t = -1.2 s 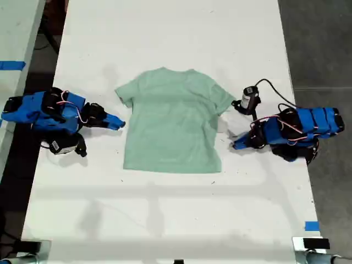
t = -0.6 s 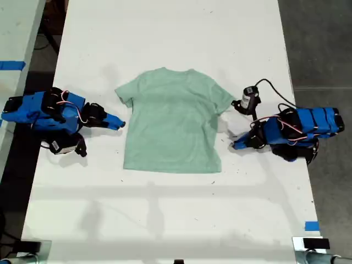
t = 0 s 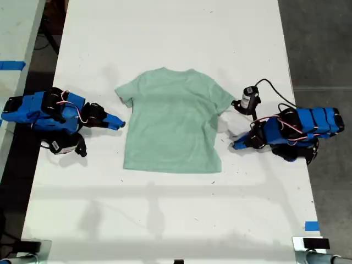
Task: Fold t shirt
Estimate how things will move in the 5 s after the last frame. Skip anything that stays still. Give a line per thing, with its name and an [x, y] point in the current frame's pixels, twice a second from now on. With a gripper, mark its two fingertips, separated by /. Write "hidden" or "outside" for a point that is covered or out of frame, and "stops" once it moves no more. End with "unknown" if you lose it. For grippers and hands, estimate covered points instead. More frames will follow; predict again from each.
robot's left gripper: [120, 129]/[123, 128] [120, 129]/[123, 128] [120, 129]/[123, 128] [122, 117]/[124, 117] stops
robot's right gripper: [236, 145]/[235, 146] [236, 145]/[235, 146] [236, 145]/[235, 146] [233, 143]/[227, 141] [234, 103]/[229, 100] [242, 99]/[232, 93] [236, 98]/[232, 95] [226, 92]/[225, 91] [192, 94]/[191, 94] [169, 119]/[164, 120] [209, 93]/[200, 90]

